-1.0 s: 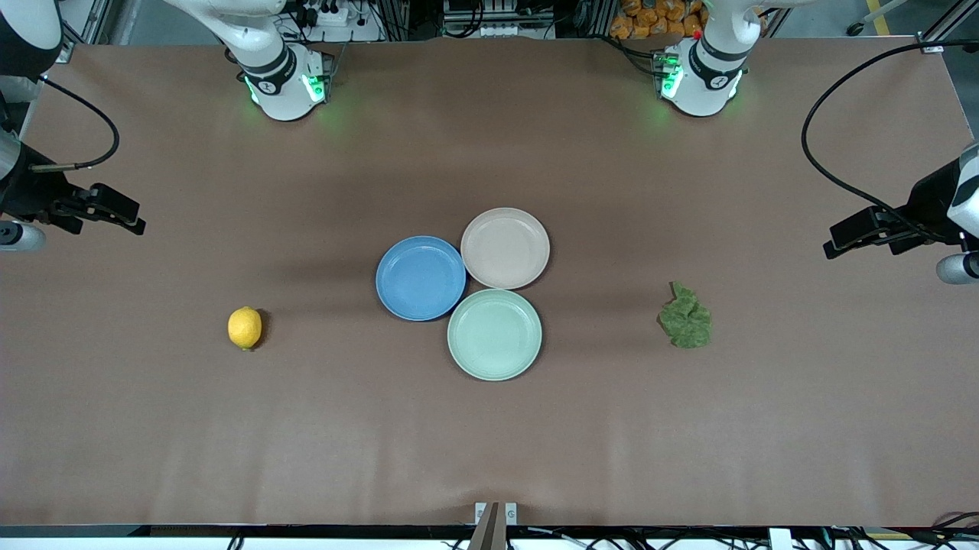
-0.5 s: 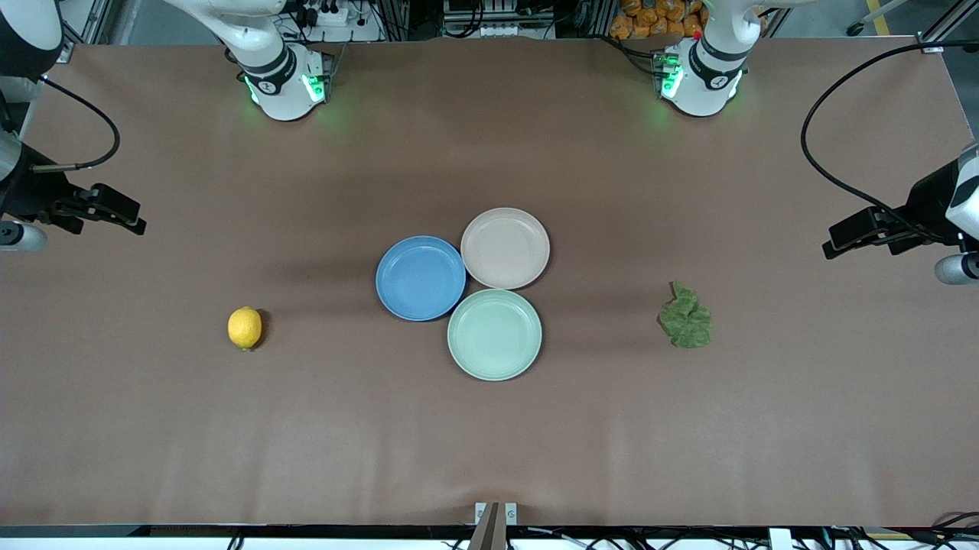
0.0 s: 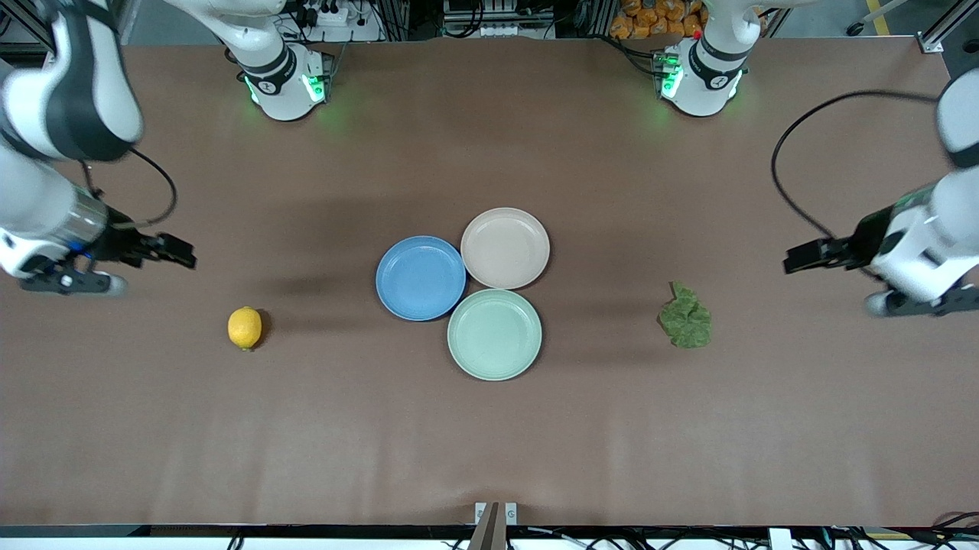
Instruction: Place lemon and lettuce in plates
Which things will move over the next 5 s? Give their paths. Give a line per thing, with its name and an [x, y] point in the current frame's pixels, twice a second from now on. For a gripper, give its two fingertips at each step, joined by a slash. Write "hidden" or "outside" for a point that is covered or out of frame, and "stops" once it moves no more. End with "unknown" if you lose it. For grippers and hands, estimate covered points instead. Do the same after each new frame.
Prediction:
yellow lemon: [245, 327] [245, 327] [246, 328] [246, 332] [243, 331] [270, 324] [328, 309] [386, 294] [424, 284] stops
green lettuce leaf: [685, 318] [685, 318] [685, 318] [685, 317] [683, 316] [675, 312] [658, 302] [640, 292] [602, 270] [553, 246] [532, 247]
robot's left gripper: [787, 269]/[842, 265] [723, 309]/[768, 305] [692, 326]/[733, 323] [678, 328]/[717, 325] [673, 329]/[710, 326] [686, 329]/[699, 328] [691, 332]/[692, 332] [672, 313]/[673, 313] [597, 276]/[598, 275] [550, 250]/[551, 250] [527, 252]/[529, 252]
robot's right gripper: [141, 261]/[190, 261] [185, 299]/[228, 301] [217, 324]/[256, 325] [225, 332]/[263, 333] [235, 334]/[260, 334] [258, 328]/[284, 330] [357, 299]/[381, 307] [405, 282]/[427, 291] [407, 282]/[440, 298] [352, 287]/[391, 302] [264, 289]/[311, 298]

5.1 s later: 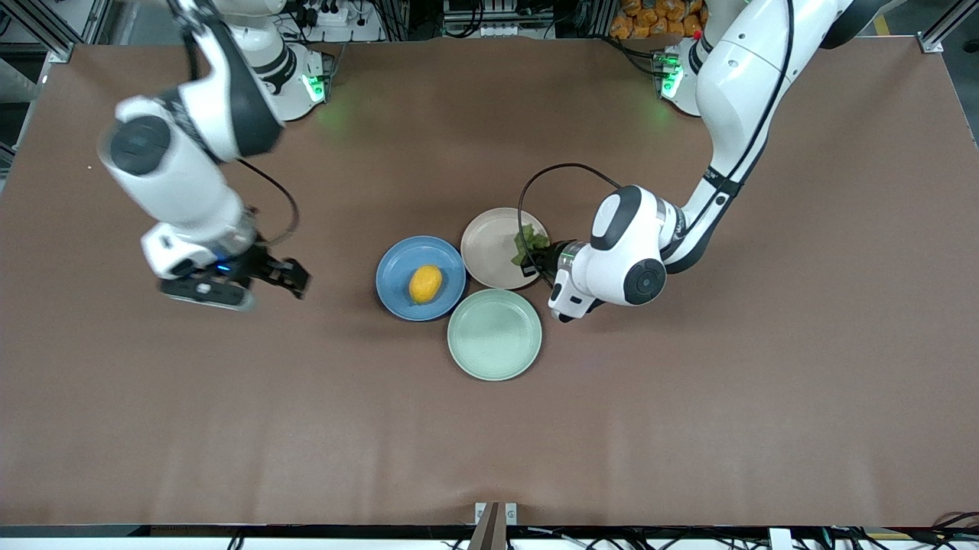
green lettuce leaf: [529, 247] [529, 261] stops
robot's left gripper: [526, 254]/[530, 252] [502, 258]/[529, 243] [557, 284]/[595, 268] [658, 296]/[705, 286] [746, 268]/[799, 258] [773, 259]/[829, 250] [815, 260]/[870, 247] [832, 253]/[888, 240] [842, 242]/[899, 230] [861, 240]/[919, 226] [868, 239]/[926, 223]
robot's right gripper: [249, 285]/[297, 293] [158, 259]/[214, 260] [89, 244]/[149, 243] [64, 241]/[124, 240] [55, 238]/[116, 237] stops

